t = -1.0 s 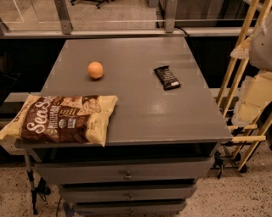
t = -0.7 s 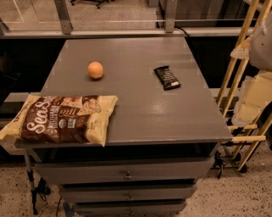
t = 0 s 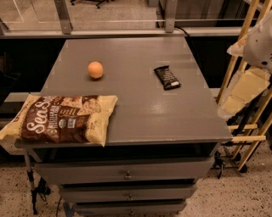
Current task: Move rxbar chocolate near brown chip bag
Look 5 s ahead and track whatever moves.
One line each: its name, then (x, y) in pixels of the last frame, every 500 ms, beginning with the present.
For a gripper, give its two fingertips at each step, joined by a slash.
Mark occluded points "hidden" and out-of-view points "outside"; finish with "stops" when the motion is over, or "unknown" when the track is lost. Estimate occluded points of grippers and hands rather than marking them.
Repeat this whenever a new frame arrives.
black rxbar chocolate bar: (167, 78) (167, 78) (167, 78) (167, 78) (167, 78) (167, 78) (167, 78) (165, 79) (162, 79) (159, 78) (156, 75)
robot gripper with yellow fingers: (222, 116)/(228, 51) (198, 101)/(216, 49) (187, 94)/(208, 48) (175, 92)/(193, 53) (164, 92)/(181, 59) (158, 92)/(179, 62) (156, 92)/(178, 64) (157, 88)/(169, 71) (157, 86)/(163, 75) (156, 84)/(162, 74) (156, 79)/(161, 70)

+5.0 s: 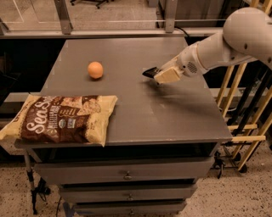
black rxbar chocolate bar: (156, 75) (151, 71) (146, 72) (142, 74) (124, 81) (108, 88) (104, 91) (104, 99) (113, 117) (134, 121) (134, 121)
robot gripper with yellow fingers: (156, 79)/(161, 70) (152, 75)/(156, 63) (148, 76)/(152, 63) (144, 77)/(148, 64) (127, 85)/(128, 71) (112, 92)/(110, 77) (108, 96)/(105, 81) (106, 100)/(101, 81) (108, 106)/(100, 78) (121, 115)/(104, 64) (125, 116)/(105, 65)

